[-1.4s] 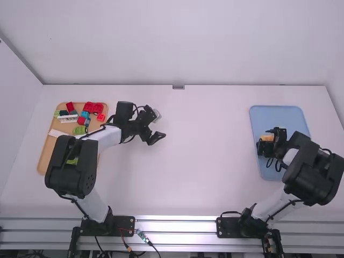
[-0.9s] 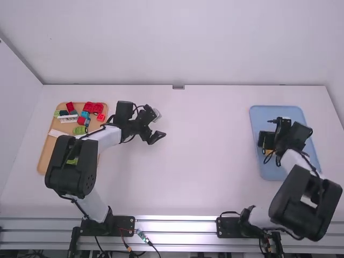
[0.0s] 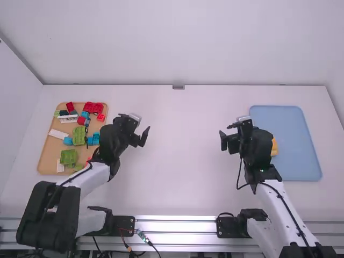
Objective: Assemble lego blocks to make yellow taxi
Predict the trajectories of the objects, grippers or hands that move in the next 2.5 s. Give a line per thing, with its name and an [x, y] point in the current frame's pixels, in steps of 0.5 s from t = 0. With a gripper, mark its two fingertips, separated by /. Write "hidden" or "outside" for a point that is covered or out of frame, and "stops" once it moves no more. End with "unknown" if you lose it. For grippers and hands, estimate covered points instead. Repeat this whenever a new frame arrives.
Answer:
robot's left gripper: [130, 116]/[149, 127] [114, 136]/[135, 141] [110, 140]/[125, 141] [112, 144]/[119, 144] [114, 148]/[114, 148] [113, 149]/[113, 149]
robot's right gripper: [221, 131]/[243, 125] [218, 139]/[238, 133] [232, 159]/[246, 159] [239, 155]/[245, 155] [246, 149]/[246, 149] [247, 148]/[247, 148]

